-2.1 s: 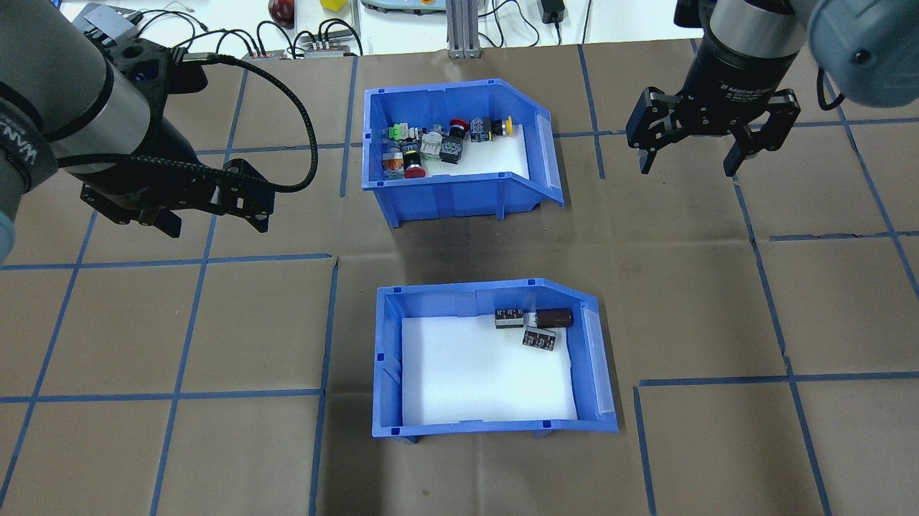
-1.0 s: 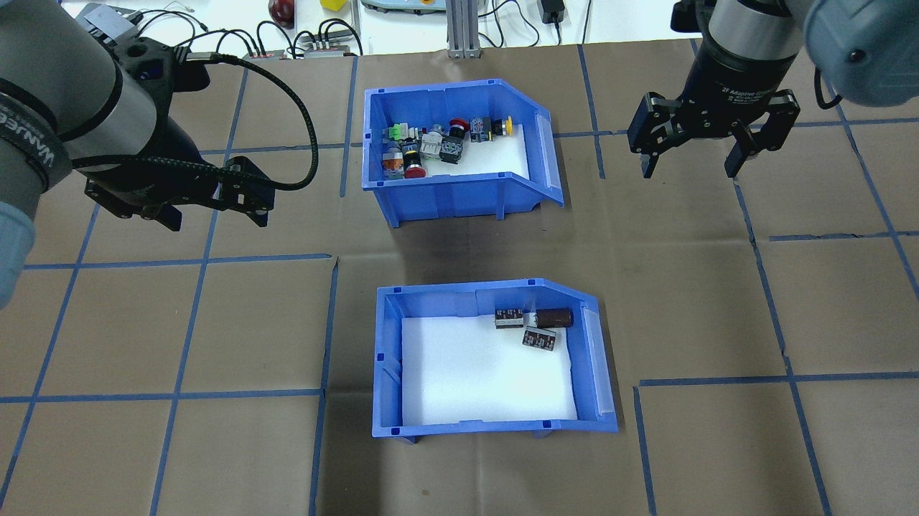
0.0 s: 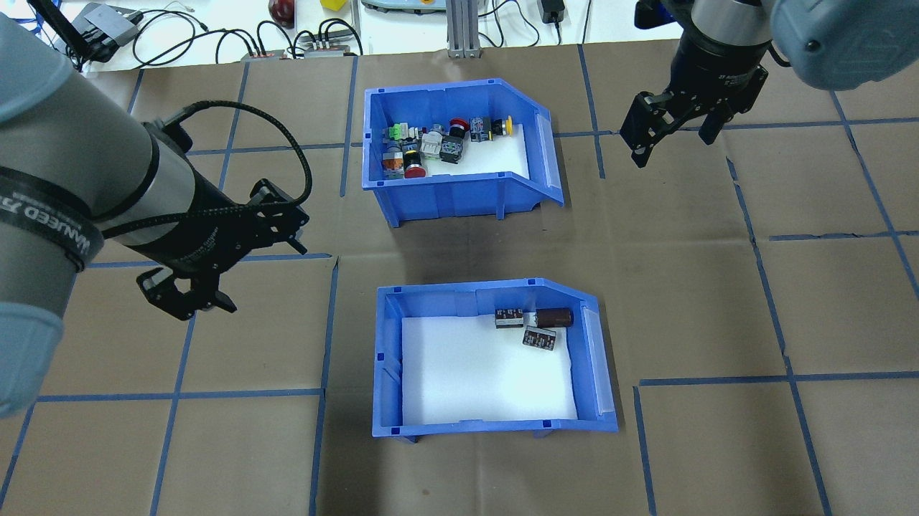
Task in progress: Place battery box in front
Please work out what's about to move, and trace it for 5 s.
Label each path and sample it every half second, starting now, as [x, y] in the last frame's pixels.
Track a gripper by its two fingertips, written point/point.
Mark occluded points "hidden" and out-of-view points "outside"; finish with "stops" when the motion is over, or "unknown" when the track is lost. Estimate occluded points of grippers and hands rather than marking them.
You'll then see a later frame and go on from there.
blue bin with colorful push buttons: [461, 152] [461, 152] [461, 152] [461, 152] [461, 152] [461, 152] [461, 152] [466, 143] [486, 110] [578, 73] [676, 62]
blue bin with black batteries: [491, 358] [491, 358] [491, 358] [491, 358] [491, 358] [491, 358] [491, 358] [493, 357] [500, 353] [490, 344] [447, 286]
robot's left gripper: [232, 301]/[297, 250] [284, 375]/[328, 304] [345, 443]/[372, 365] [402, 460]/[414, 383] [445, 465]/[452, 392] [460, 461]/[466, 391] [461, 450]/[467, 397] [467, 426]/[467, 423] [478, 423]/[478, 423] [468, 417]/[468, 417] [420, 358]/[420, 357]
robot's right gripper: [639, 162]/[702, 142] [594, 140]/[633, 102] [520, 134]/[536, 86] [459, 159]/[465, 113] [433, 192]/[435, 148] [428, 214]/[428, 172] [440, 202]/[440, 188] [442, 185]/[442, 183] [461, 149]/[461, 146] [557, 105]/[557, 102] [660, 91]/[660, 88]

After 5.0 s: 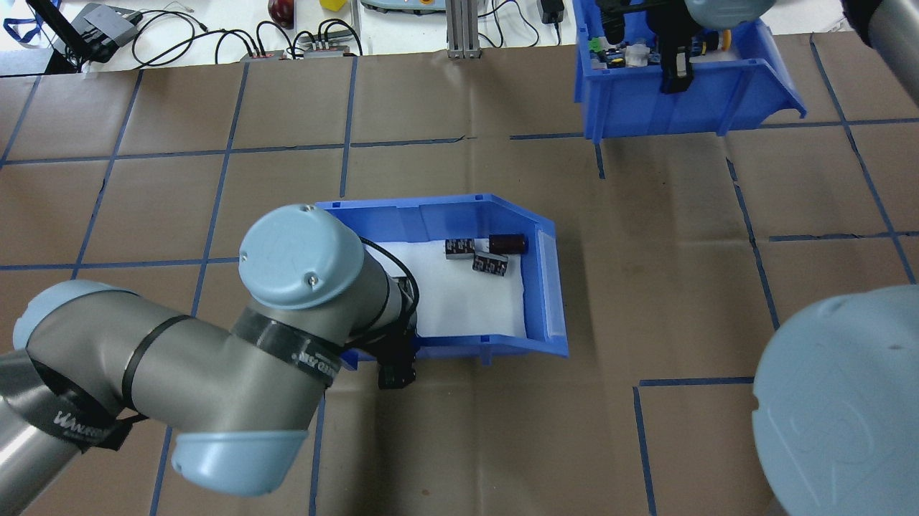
blue bin with colorful push buttons: [685, 62] [750, 95] [789, 133] [791, 165] [784, 171] [764, 190] [736, 214] [672, 254] [590, 281] [522, 300] [520, 307]
blue bin with black batteries: [442, 280] [449, 191] [480, 126] [488, 124] [477, 135] stops
robot's left gripper: [417, 349]/[417, 348] [424, 245]/[424, 244] [468, 167]/[468, 166] [472, 178]/[472, 137] [454, 173]/[453, 126] [366, 162]/[392, 110] [232, 185]/[302, 143] [180, 220]/[270, 217] [188, 221]/[267, 231] [194, 222]/[271, 232] [195, 219]/[272, 229]
robot's right gripper: [668, 93]/[668, 91] [745, 127]/[744, 124] [801, 173]/[800, 170] [796, 209]/[795, 206] [792, 217]/[791, 214] [789, 227]/[788, 224] [745, 265]/[744, 261] [667, 310]/[667, 307] [570, 345]/[570, 340] [507, 362]/[507, 358] [505, 368]/[505, 363]

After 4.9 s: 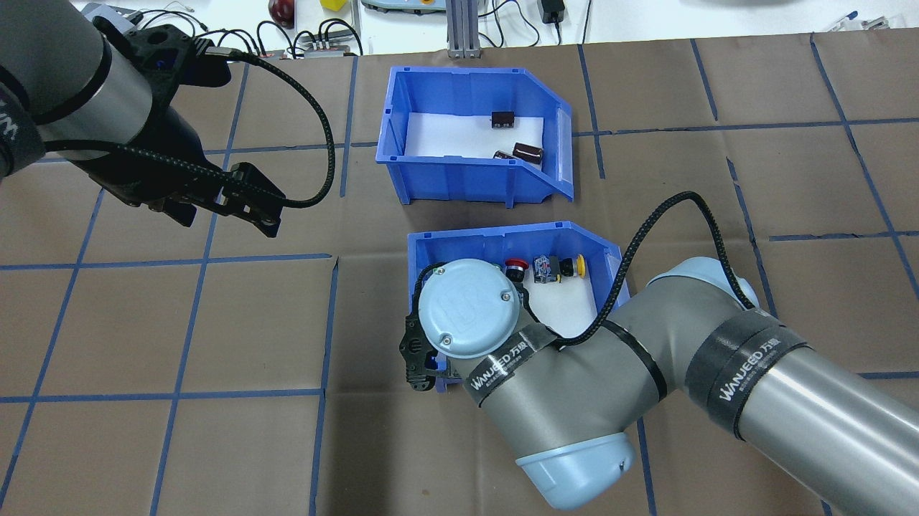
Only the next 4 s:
robot's right gripper: [504, 367]/[504, 362] [508, 402]/[505, 338] [510, 399]/[508, 334] [522, 379]/[522, 311] [582, 305]/[600, 244] [638, 222]/[691, 178] [662, 165]/[739, 148] [656, 175]/[735, 171] [648, 175]/[726, 174]

